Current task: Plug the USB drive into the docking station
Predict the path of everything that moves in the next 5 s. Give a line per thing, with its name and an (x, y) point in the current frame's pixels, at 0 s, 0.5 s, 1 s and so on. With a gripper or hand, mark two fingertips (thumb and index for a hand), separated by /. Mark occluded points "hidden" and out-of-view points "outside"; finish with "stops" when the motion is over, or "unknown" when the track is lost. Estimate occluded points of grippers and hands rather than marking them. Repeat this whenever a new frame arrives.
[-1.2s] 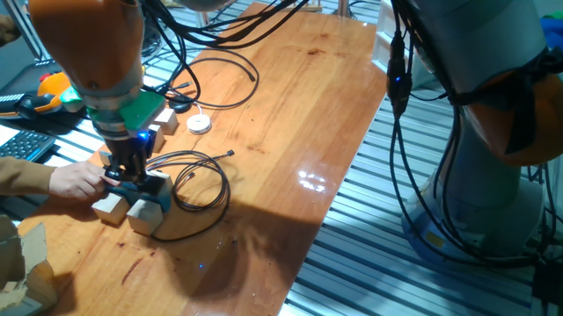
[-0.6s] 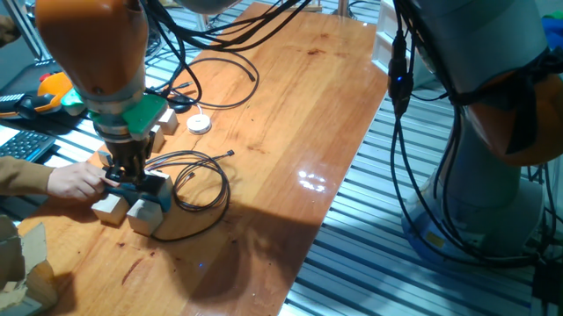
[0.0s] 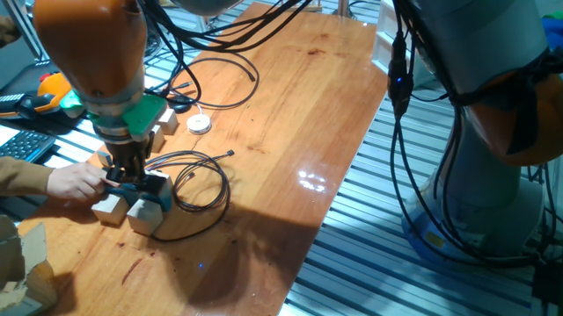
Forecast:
human hand: (106, 176)/(119, 185) (106, 176)/(119, 185) (107, 176)/(120, 184) (108, 175)/(121, 183) (108, 175)/(119, 183) (107, 175)/(117, 185) (106, 175)/(116, 185) (101, 173)/(110, 184) (81, 167)/(88, 176) (19, 152)/(28, 148) outside
gripper: (135, 177)/(137, 175) (136, 178)/(138, 175) (137, 178)/(139, 175) (139, 177)/(141, 174) (139, 178)/(141, 175) (138, 180)/(139, 177) (136, 180)/(138, 177) (129, 182)/(141, 168) (111, 174)/(136, 149) (103, 158)/(125, 137) (110, 119)/(119, 108)

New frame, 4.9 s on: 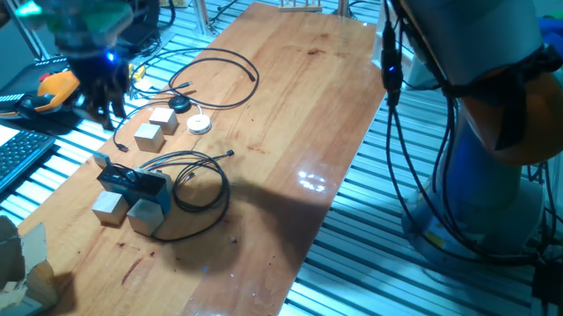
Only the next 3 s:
human hand: outside (10, 154)/(15, 147) (11, 152)/(18, 145) (14, 150)/(22, 144) (16, 148)/(26, 142) outside outside
gripper: (108, 127)/(120, 114) (123, 95)/(124, 93) stops

